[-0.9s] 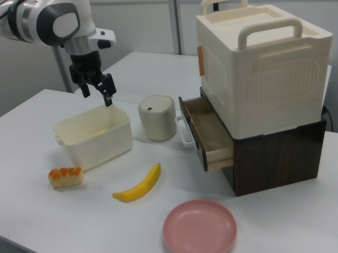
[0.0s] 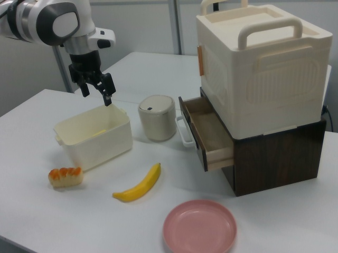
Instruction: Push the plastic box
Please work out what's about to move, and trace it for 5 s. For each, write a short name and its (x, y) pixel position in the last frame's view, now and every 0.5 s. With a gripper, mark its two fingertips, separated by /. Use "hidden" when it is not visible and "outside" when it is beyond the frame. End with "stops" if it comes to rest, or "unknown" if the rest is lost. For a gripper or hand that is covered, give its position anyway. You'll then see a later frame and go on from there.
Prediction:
cream plastic box: (95, 137) (95, 137) (95, 137) (95, 137) (95, 137) (95, 137) (95, 137) (95, 137) (93, 134) (89, 130) (86, 127)
gripper: (108, 104)/(88, 96) (105, 104)/(85, 96) (106, 103)/(84, 97) (109, 104)/(83, 102) (118, 108)/(90, 112) (124, 114)/(99, 121) (120, 129)/(95, 138) (119, 135)/(96, 145) (117, 134)/(95, 145) (111, 127)/(90, 138) (105, 119)/(84, 131)

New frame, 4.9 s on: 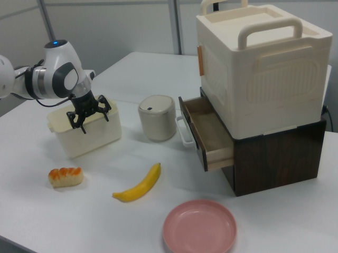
gripper: (107, 121)/(86, 132) (103, 117)/(82, 129) (104, 106)/(82, 117) (98, 96)/(73, 101) (102, 105)/(81, 102) (106, 105)/(86, 98) (105, 107)/(85, 99) (105, 107)/(84, 100) (107, 106)/(86, 99) stops

